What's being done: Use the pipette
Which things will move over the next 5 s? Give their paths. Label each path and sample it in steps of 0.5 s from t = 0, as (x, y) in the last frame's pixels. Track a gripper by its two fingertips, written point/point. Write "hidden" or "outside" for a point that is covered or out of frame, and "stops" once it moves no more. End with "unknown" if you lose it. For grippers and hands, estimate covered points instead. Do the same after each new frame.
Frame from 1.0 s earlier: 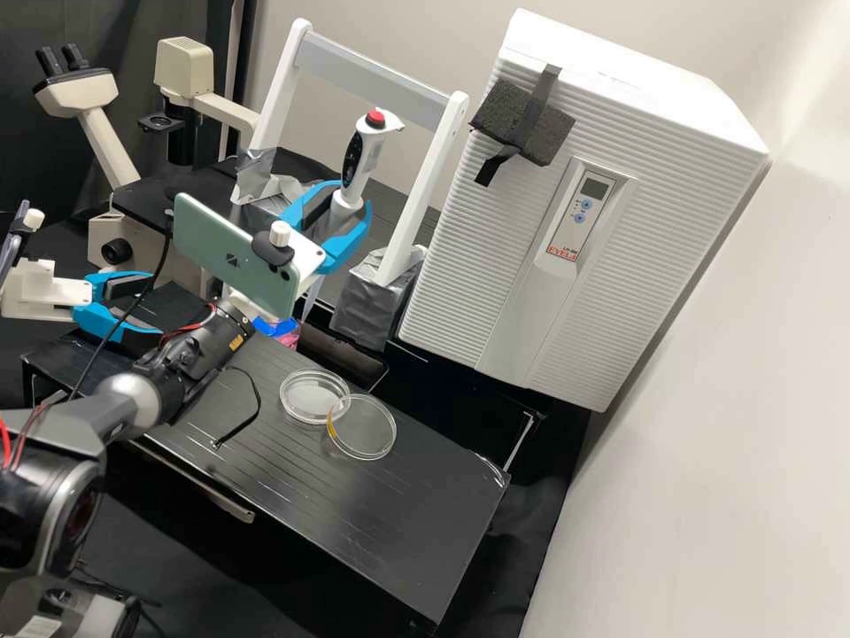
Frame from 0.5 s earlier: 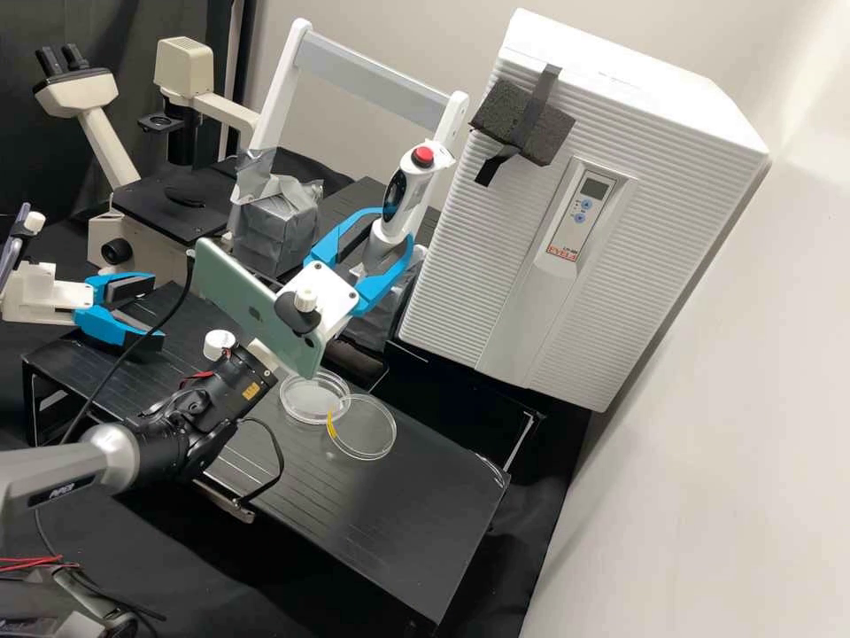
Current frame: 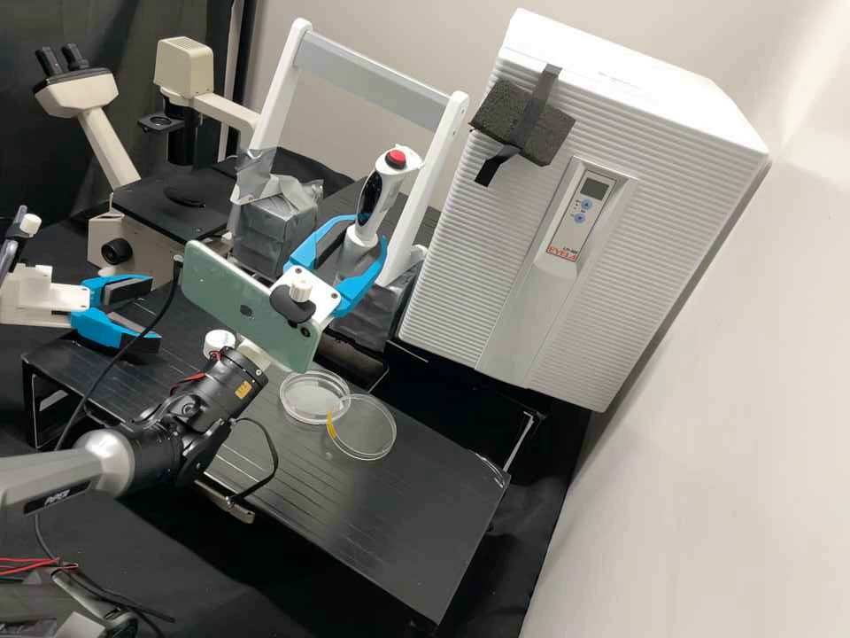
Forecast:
white pipette with red button: (359, 250) (365, 261) (369, 270) (352, 257) (332, 219) (330, 170) (330, 122) (340, 122) (339, 134) (341, 142) (340, 145)
robot's left gripper: (134, 340)/(140, 285) (134, 341)/(141, 286) (134, 340)/(140, 286) (131, 281)/(126, 236) (121, 200)/(120, 165) (124, 177)/(124, 146) (119, 116)/(112, 90) stops
robot's right gripper: (379, 249)/(351, 229) (387, 261)/(361, 241) (389, 271)/(363, 251) (381, 265)/(354, 246) (374, 172)/(346, 157) (355, 89)/(325, 78) (355, 116)/(329, 105) (366, 116)/(341, 104) (361, 132)/(335, 121) (361, 142)/(337, 129) (391, 160)/(298, 114)

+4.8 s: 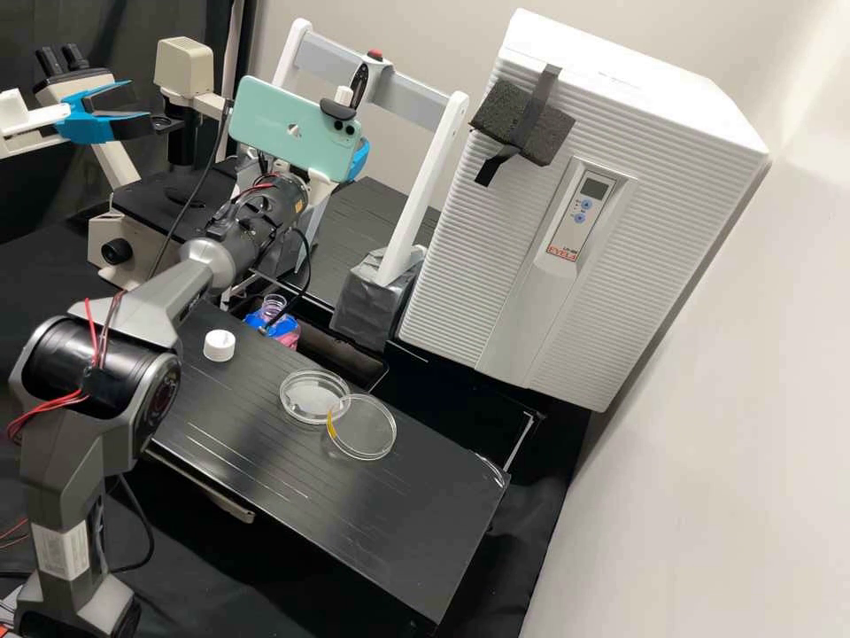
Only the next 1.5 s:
robot's left gripper: (119, 121)/(115, 93) (119, 121)/(115, 93) (113, 143)/(100, 106) (84, 154)/(22, 100)
robot's right gripper: (362, 142)/(337, 129) (391, 156)/(297, 112) (384, 160)/(285, 112) (423, 214)/(322, 155)

